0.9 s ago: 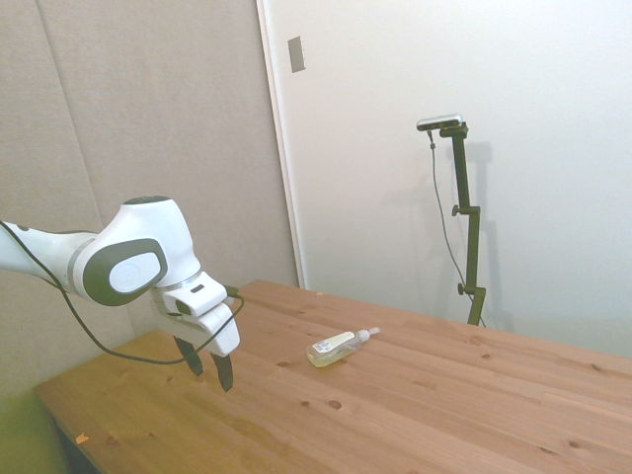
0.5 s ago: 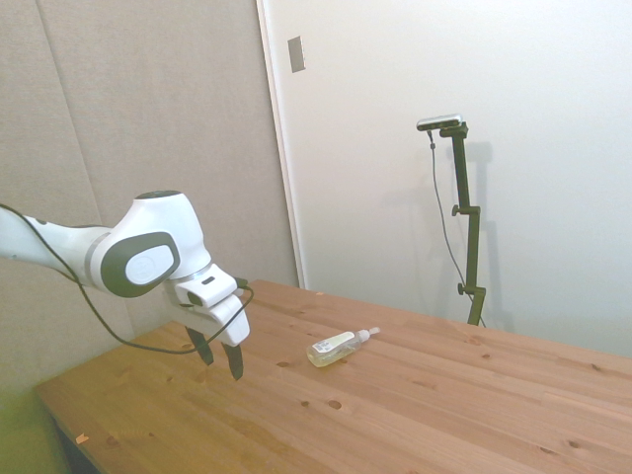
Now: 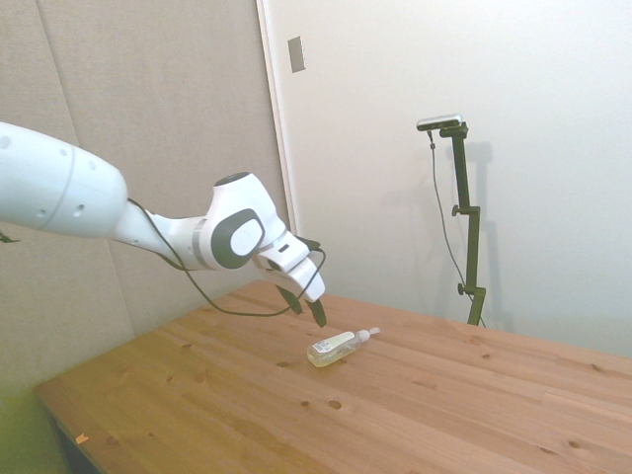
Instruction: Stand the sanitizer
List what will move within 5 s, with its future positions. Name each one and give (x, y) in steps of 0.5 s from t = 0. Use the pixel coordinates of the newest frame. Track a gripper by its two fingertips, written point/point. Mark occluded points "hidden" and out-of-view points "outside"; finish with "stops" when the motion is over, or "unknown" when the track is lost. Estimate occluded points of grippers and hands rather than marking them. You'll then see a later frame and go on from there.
clear sanitizer pump bottle: (339, 348) (339, 348) (339, 348) (339, 348) (339, 348) (334, 340) (327, 327) (320, 315) (311, 320) stops
gripper: (332, 320)/(312, 308) (370, 326)/(351, 313) (380, 337)/(362, 322) (381, 340)/(363, 326) (376, 337)/(366, 330) (372, 334)/(370, 332) (354, 287)/(352, 286) (331, 279)/(329, 278) (315, 287)/(313, 285) (312, 289)/(310, 288) (313, 297)/(306, 291)

